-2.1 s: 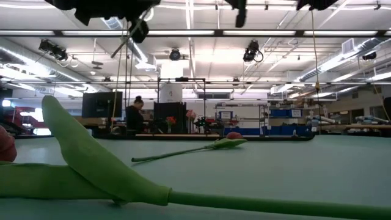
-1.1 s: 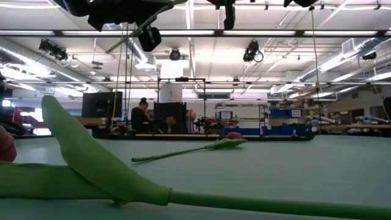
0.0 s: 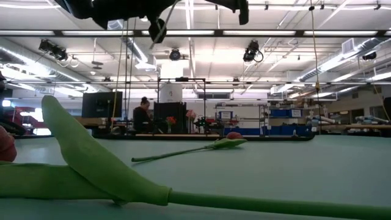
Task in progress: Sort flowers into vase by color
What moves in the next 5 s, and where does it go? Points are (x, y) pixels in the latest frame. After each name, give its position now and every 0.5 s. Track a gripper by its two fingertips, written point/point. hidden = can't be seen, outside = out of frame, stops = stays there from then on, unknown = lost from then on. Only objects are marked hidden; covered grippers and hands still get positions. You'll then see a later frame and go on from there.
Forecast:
green-stemmed tulip: (175, 2) (183, 3) (191, 5) hidden hidden hidden hidden hidden hidden hidden hidden
robot's left gripper: outside outside outside (189, 31)/(187, 15) (187, 40)/(188, 25) (188, 41)/(190, 26) (189, 40)/(191, 25) (189, 41)/(191, 25) (189, 39)/(190, 23) (183, 32)/(185, 21) (148, 48)/(156, 39)

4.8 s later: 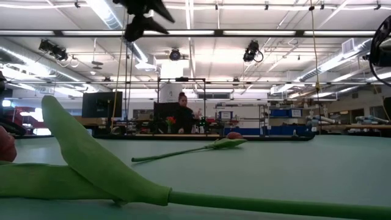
red tulip with broad leaves: (116, 174) (116, 174) (116, 174) (116, 174) (116, 174) (122, 172) (142, 167) (158, 164) stops
white tulip: hidden hidden hidden hidden hidden (47, 124) (134, 70) (200, 18) (225, 6) (229, 7) (223, 9)
robot's left gripper: (170, 32)/(175, 21) (109, 88)/(122, 82) (9, 105)/(31, 105) outside outside outside (159, 67)/(160, 67) outside outside outside outside
robot's right gripper: outside outside outside outside outside outside outside/(321, 1) outside/(273, 2) outside/(229, 7) outside outside

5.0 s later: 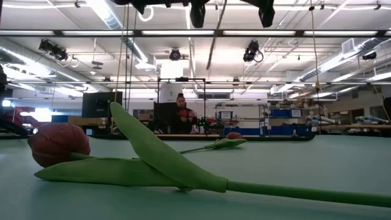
white tulip: (223, 9) (230, 12) (232, 20) (246, 18) (268, 10) (294, 12) hidden hidden hidden hidden hidden
robot's right gripper: outside outside (230, 5)/(230, 5) outside outside outside outside outside outside outside outside

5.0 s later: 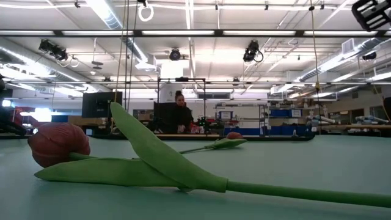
pinkish-red tulip: (206, 147) (206, 147) (206, 147) (206, 147) (206, 147) (204, 146) (205, 136) (212, 109) (194, 61) (198, 15) (198, 9)
robot's left gripper: outside outside outside outside outside outside outside outside outside outside (194, 19)/(199, 1)
robot's right gripper: outside outside outside (251, 34)/(253, 48) (212, 115)/(224, 123) (208, 145)/(222, 151) (214, 148)/(215, 149) (214, 98)/(214, 99) (193, 63)/(193, 63) (202, 4)/(202, 4) outside

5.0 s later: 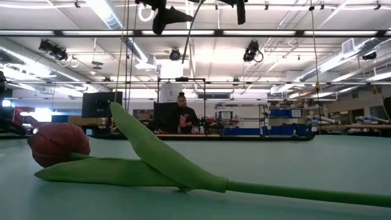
pinkish-red tulip: (198, 9) (197, 10) (200, 11) (205, 3) (207, 3) (219, 2) (243, 2) (291, 1) (353, 1) hidden hidden
robot's left gripper: (194, 19)/(199, 1) (201, 14)/(203, 5) outside outside outside outside outside stops

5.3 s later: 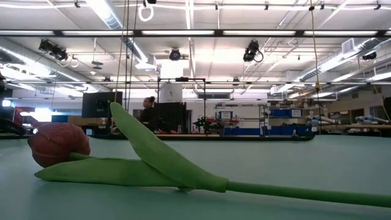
robot's left gripper: outside outside outside outside outside outside outside outside (191, 3)/outside (188, 65)/(194, 47) (180, 84)/(186, 67)
robot's right gripper: outside outside outside outside outside outside outside/(230, 21) (226, 17)/(229, 37) (218, 57)/(224, 75) (224, 71)/(227, 95) (275, 128)/(266, 146)

